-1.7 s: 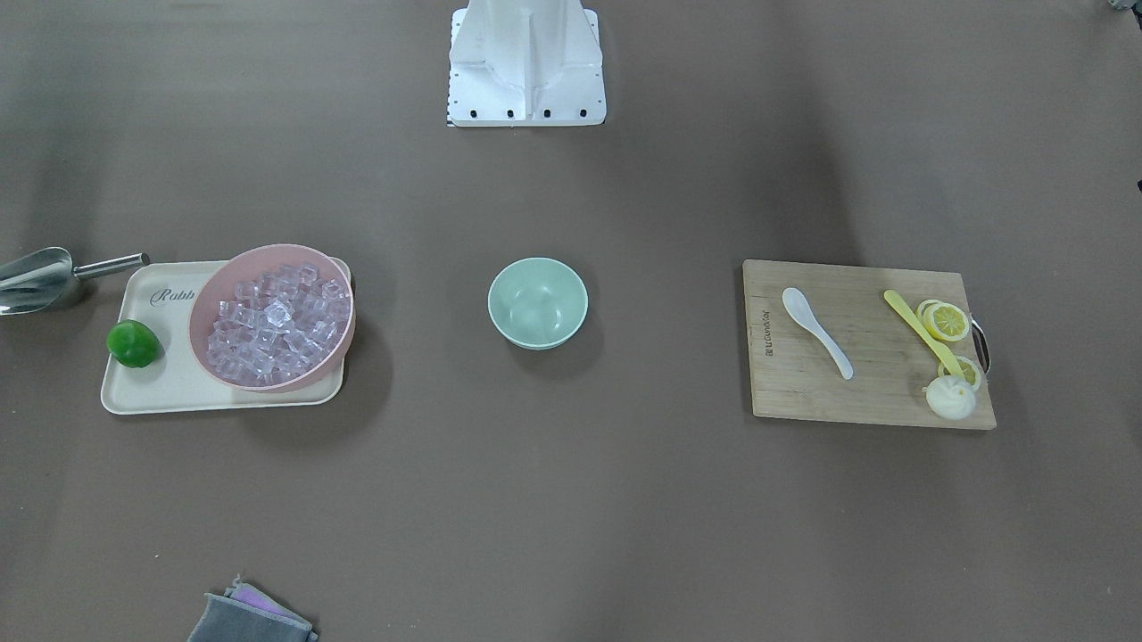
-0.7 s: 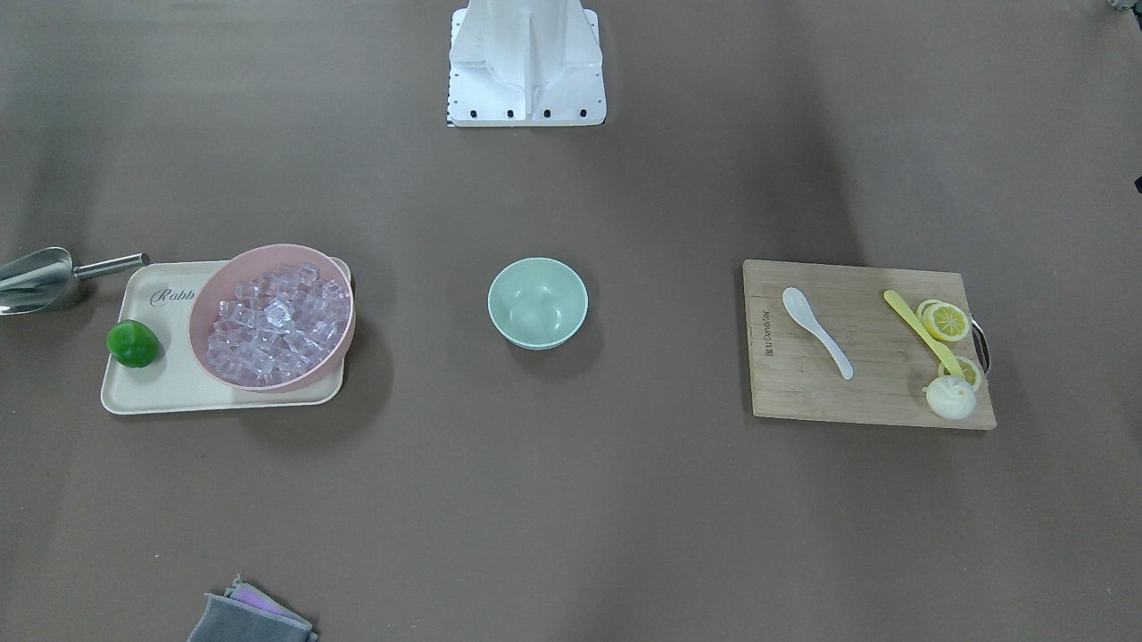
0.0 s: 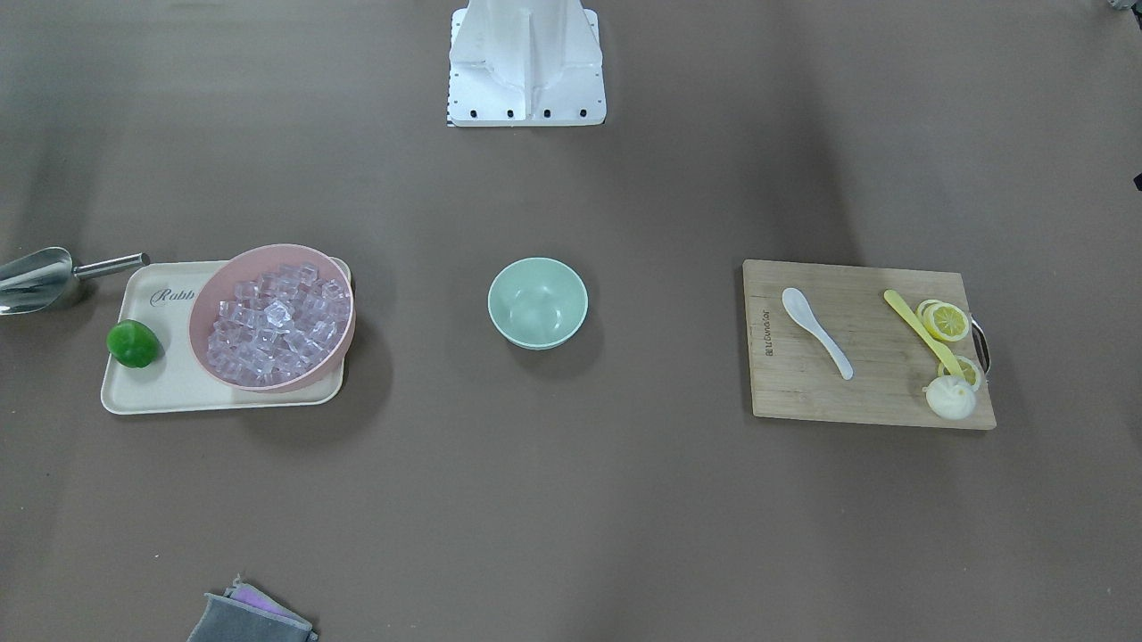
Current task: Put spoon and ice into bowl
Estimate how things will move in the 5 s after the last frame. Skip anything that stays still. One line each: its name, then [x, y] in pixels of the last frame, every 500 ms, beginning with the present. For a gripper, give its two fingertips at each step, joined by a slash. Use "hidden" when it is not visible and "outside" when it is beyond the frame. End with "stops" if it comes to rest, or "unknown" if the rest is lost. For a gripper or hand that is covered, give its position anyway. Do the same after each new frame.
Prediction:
clear ice cube: [278, 314] [278, 314] [278, 314] [278, 314] [278, 314] [278, 314] [278, 314] [278, 314] [276, 314] [314, 305] [374, 292]
robot's left gripper: outside/[1138, 189] outside outside/[1136, 183] outside/[1129, 192] [1089, 259]/[1041, 259] [964, 297]/[914, 304] [919, 311]/[867, 322] [916, 313]/[863, 324] [917, 313]/[864, 325] [920, 313]/[867, 325] [905, 315]/[853, 329]
robot's right gripper: outside outside outside outside [7, 266]/outside [165, 292]/[101, 290] [254, 309]/[199, 299] [294, 313]/[250, 301] [295, 318]/[256, 307] [288, 315]/[272, 310] [349, 302]/[333, 298]

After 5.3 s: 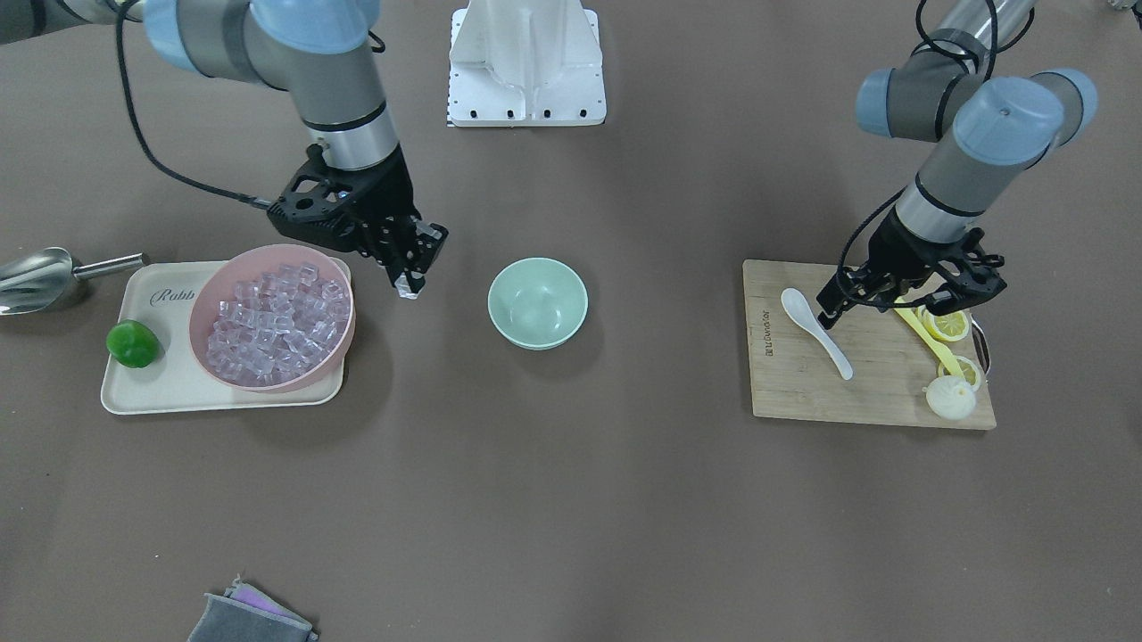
white spoon: [816, 330] [816, 330] [816, 330] [816, 330] [809, 334] [788, 336] [749, 335] [620, 320] [550, 317] [539, 327] [537, 328]
clear ice cube: [407, 285] [451, 290] [494, 295] [538, 299] [531, 317] [538, 310] [544, 305] [544, 305] [544, 305] hidden hidden
wooden cutting board: [867, 344] [867, 344] [867, 344] [867, 344] [859, 350] [852, 352] stops
robot's left gripper: [875, 311]/[824, 325] [846, 305]/[796, 319] [838, 307]/[791, 320] [831, 321]/[790, 332] [818, 326]/[793, 332] [805, 329]/[799, 330] [748, 329]/[741, 329] [594, 301]/[587, 301] [541, 302]/[532, 301] [590, 318]/[530, 313] [814, 336]/[742, 325]
robot's right gripper: [416, 291]/[401, 286] [514, 300]/[500, 295] [541, 300]/[528, 296] [551, 299]/[536, 295] [577, 295]/[523, 281] [578, 293]/[520, 278] [500, 268]/[442, 257] [299, 263]/[239, 253] [159, 246]/[96, 240] [135, 235]/[72, 229] [66, 236]/outside

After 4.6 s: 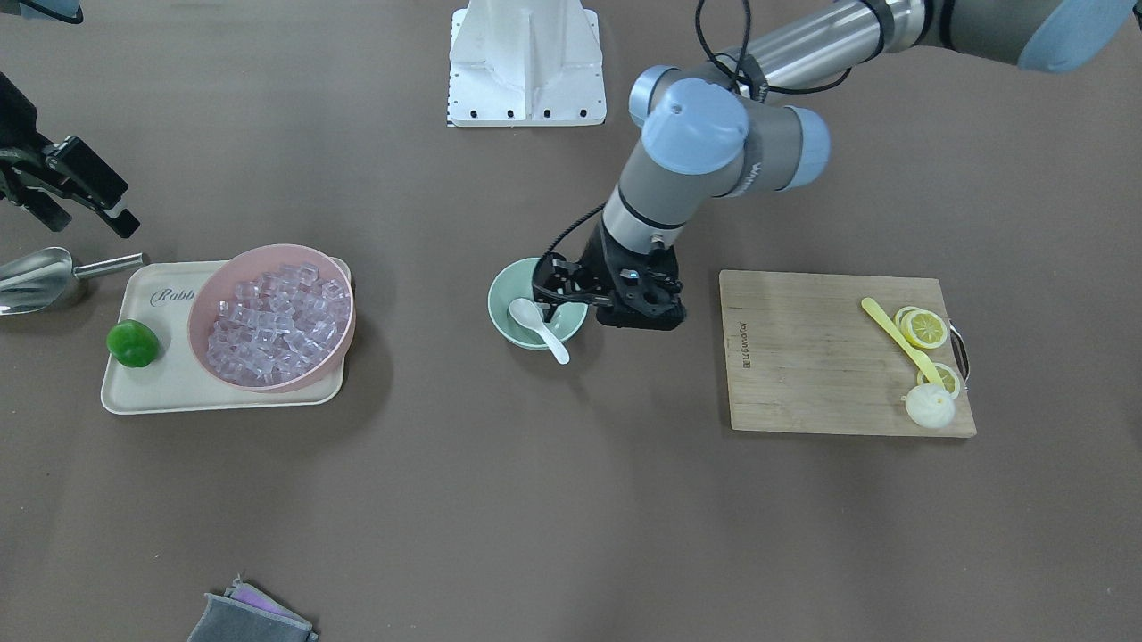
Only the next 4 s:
robot's left gripper: [612, 324]/[546, 318] [861, 330]/[787, 318] [1137, 287]/[1049, 271] outside/[1103, 231] outside/[1104, 230] outside outside stops
robot's right gripper: [130, 232]/[67, 227] [49, 241]/outside outside outside outside outside outside stops

